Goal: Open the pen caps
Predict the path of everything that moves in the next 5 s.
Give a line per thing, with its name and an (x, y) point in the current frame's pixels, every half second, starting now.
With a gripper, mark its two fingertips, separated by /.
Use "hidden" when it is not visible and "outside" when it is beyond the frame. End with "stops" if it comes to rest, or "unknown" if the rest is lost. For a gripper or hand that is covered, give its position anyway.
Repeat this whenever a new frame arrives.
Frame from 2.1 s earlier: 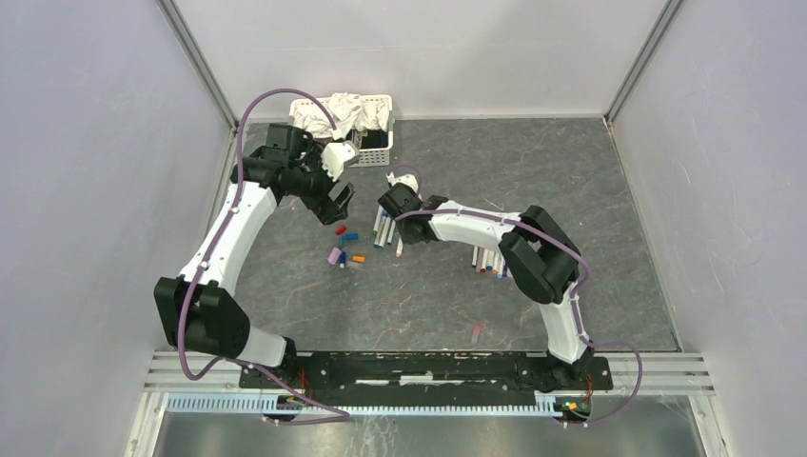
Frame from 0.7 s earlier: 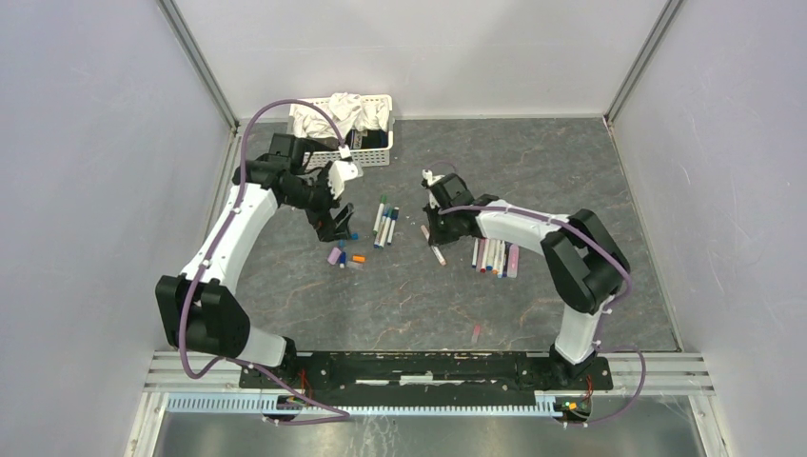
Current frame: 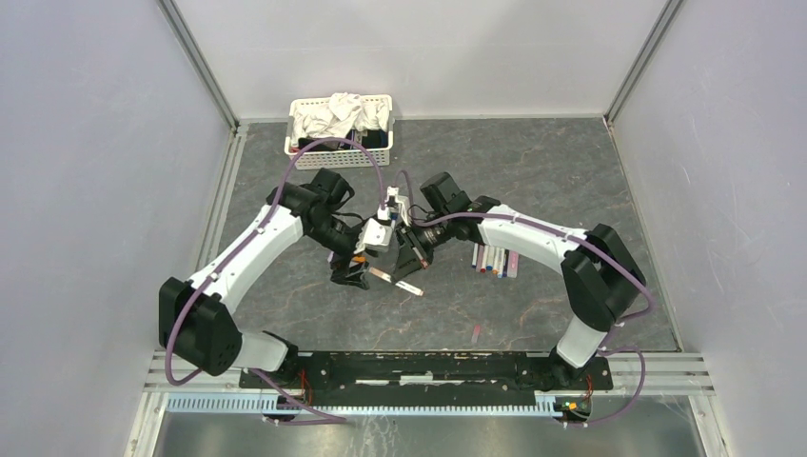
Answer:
white marker with peach end: (396, 282) (395, 279) (393, 279) (419, 279) (444, 270) (463, 252) stops
white marker with blue tip: hidden hidden hidden (392, 226) (392, 226) (392, 226) (392, 226) (392, 226) (392, 226) (396, 227) (413, 231)
peach pen cap: (376, 271) (376, 271) (375, 270) hidden hidden hidden (347, 250) stops
robot's left gripper: (378, 258)/(369, 287) (377, 272)/(376, 277) (374, 274)/(374, 274) (349, 247)/(349, 248) (344, 245)/(344, 245) (347, 241)/(349, 250) (345, 221)/(353, 249) (337, 174)/(353, 205) (320, 182)/(343, 209) (321, 188)/(343, 215) (326, 194)/(346, 221)
robot's right gripper: (393, 278)/(393, 278) (387, 276)/(387, 276) (381, 281)/(382, 279) (408, 280)/(408, 280) (445, 254)/(445, 254) (464, 238)/(464, 238) (462, 240)/(469, 239) (449, 228)/(460, 227) (392, 220)/(403, 218) (395, 221)/(402, 220) (420, 229)/(420, 229)

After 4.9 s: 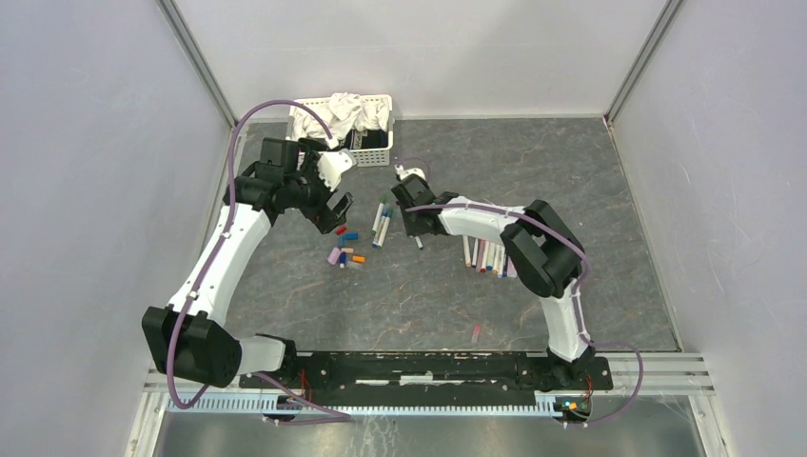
white marker with blue tip: (414, 231) (405, 233) (384, 267) (379, 272) (379, 272) (387, 262) (426, 262) (461, 255) (474, 251) stops
blue pen cap: hidden (395, 221) (371, 259) hidden hidden hidden hidden (357, 258) stops
robot's left gripper: (324, 192)/(345, 220) (346, 220)/(354, 252) (368, 240)/(364, 273) (369, 264)/(367, 272) (368, 268)/(366, 274) (370, 256)/(369, 261) (342, 244)/(341, 249) (349, 248)/(350, 260) (348, 221)/(354, 252) (327, 180)/(346, 210) (318, 172)/(342, 199)
robot's right gripper: (415, 227)/(415, 227) (402, 229)/(402, 229) (379, 265)/(379, 265) (375, 269)/(375, 269) (375, 276)/(375, 275) (383, 264)/(383, 264) (420, 272)/(420, 272) (477, 239)/(477, 239) (478, 237)/(483, 237) (477, 236)/(483, 236) (405, 206)/(421, 204)

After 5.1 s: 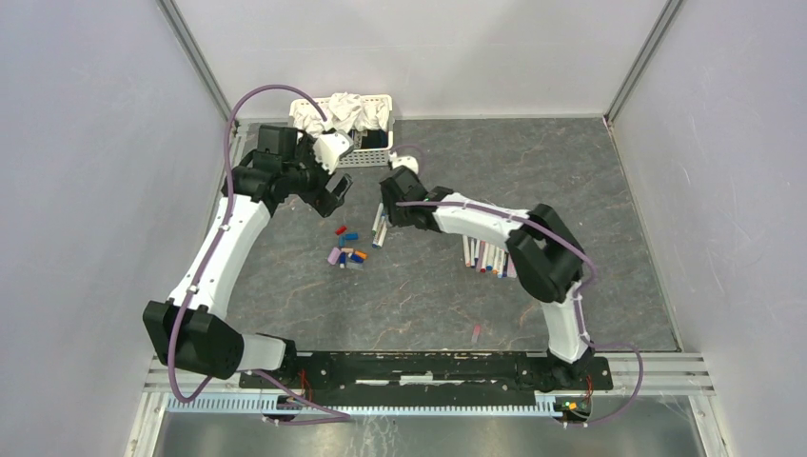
white marker with teal tip: (383, 230) (388, 228) (400, 227) (418, 242) (391, 258) (380, 269) (380, 269) (382, 270) (420, 266) (466, 249) (478, 248)
teal pen cap: hidden hidden hidden hidden (372, 247) (358, 258) hidden hidden hidden hidden hidden
robot's left gripper: (319, 175)/(343, 201) (323, 188)/(346, 213) (324, 190)/(346, 214) (335, 210)/(351, 239) (352, 232)/(353, 265) (364, 247)/(360, 272) (363, 267)/(362, 270) (362, 267)/(361, 270) (335, 238)/(335, 241) (345, 249)/(346, 251) (344, 239)/(347, 259)
robot's right gripper: (392, 216)/(409, 213) (385, 223)/(396, 220) (400, 225)/(405, 224) (419, 235)/(419, 235) (388, 255)/(388, 255) (377, 267)/(377, 267) (375, 270)/(376, 268) (373, 279)/(373, 278) (408, 290)/(409, 289) (457, 232)/(458, 232) (476, 233)/(478, 233)

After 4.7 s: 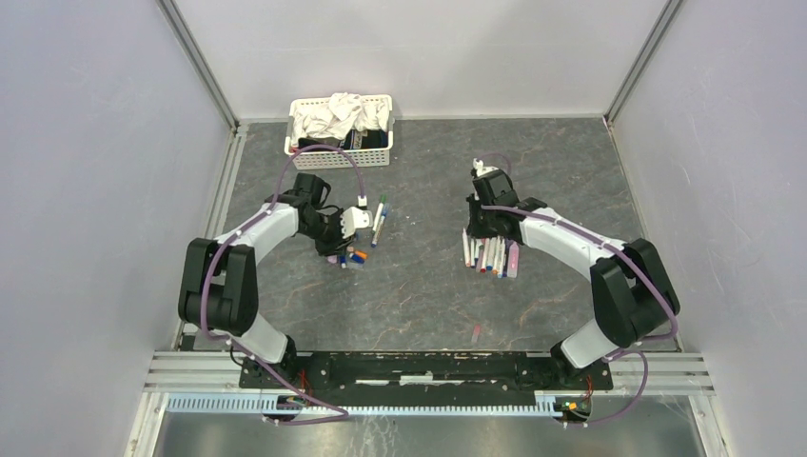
robot's left gripper: (345, 245)/(346, 254) (344, 218)/(351, 248) (341, 202)/(352, 233) (337, 200)/(352, 228) (335, 198)/(351, 225) (335, 200)/(351, 226) (335, 201)/(351, 226) (332, 200)/(349, 226) (331, 200)/(348, 226) (331, 197)/(348, 223) (325, 197)/(343, 223)
robot's right gripper: (471, 231)/(473, 231) (477, 242)/(483, 241) (476, 245)/(481, 245) (416, 197)/(431, 196) (384, 216)/(400, 213) (384, 223)/(390, 222) (381, 208)/(395, 206) (366, 203)/(378, 202) (369, 216)/(380, 215) (376, 218)/(382, 217) (368, 221)/(368, 221)

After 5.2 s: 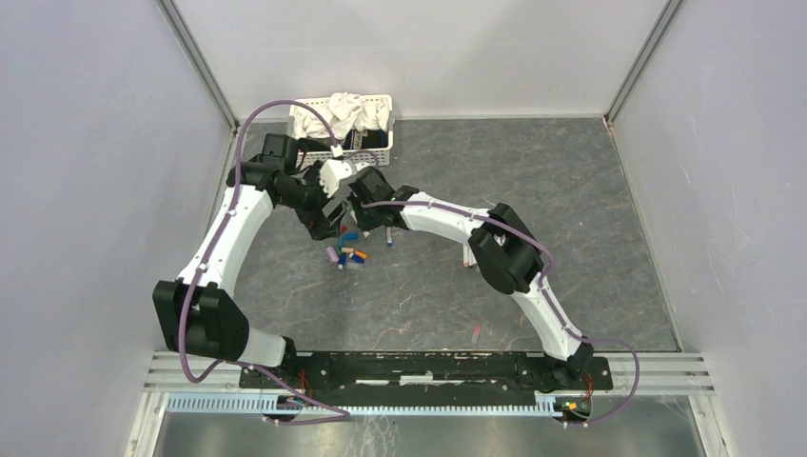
white marker with green tip: (361, 220) (363, 228) (366, 267) (367, 271) (372, 272) (389, 275) (438, 261) (478, 244) stops
green pen cap: hidden (349, 217) (347, 258) (345, 263) hidden hidden hidden (349, 256) stops
robot's left gripper: (325, 206)/(340, 233) (332, 225)/(338, 256) (345, 244)/(340, 275) (351, 266)/(350, 272) (354, 271)/(354, 272) (354, 261)/(354, 262) (342, 246)/(342, 247) (352, 246)/(353, 252) (348, 215)/(357, 243) (309, 166)/(336, 191) (318, 191)/(344, 212)
robot's right gripper: (363, 222)/(363, 222) (369, 231)/(369, 231) (373, 269)/(373, 269) (371, 271)/(371, 271) (362, 271)/(364, 269) (377, 268)/(377, 268) (438, 257)/(438, 257) (478, 233)/(478, 233) (480, 235)/(486, 235) (448, 226)/(465, 223) (379, 222)/(398, 213)

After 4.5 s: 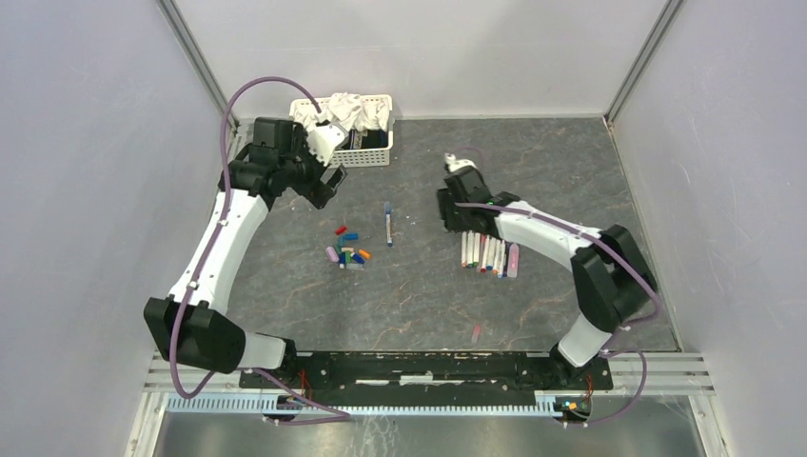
white marker with light blue cap: (388, 225) (389, 225) (393, 228) (401, 242) (385, 263) (386, 282) (388, 290) (385, 291) (385, 290) (382, 284) (383, 269)
robot's left gripper: (309, 167)/(336, 192) (318, 191)/(344, 212) (321, 195)/(346, 217) (333, 215)/(346, 245) (344, 234)/(340, 271) (360, 256)/(349, 285) (376, 270)/(366, 288) (373, 281)/(372, 283) (373, 280)/(372, 282) (371, 276)/(370, 278) (360, 263)/(359, 265)
robot's right gripper: (442, 224)/(460, 221) (379, 222)/(398, 214) (390, 224)/(393, 223) (406, 238)/(406, 238) (388, 266)/(388, 266) (390, 287)/(390, 287) (387, 293)/(387, 293) (385, 293)/(386, 293) (368, 299)/(371, 298) (367, 298)/(368, 297) (360, 284)/(360, 283)

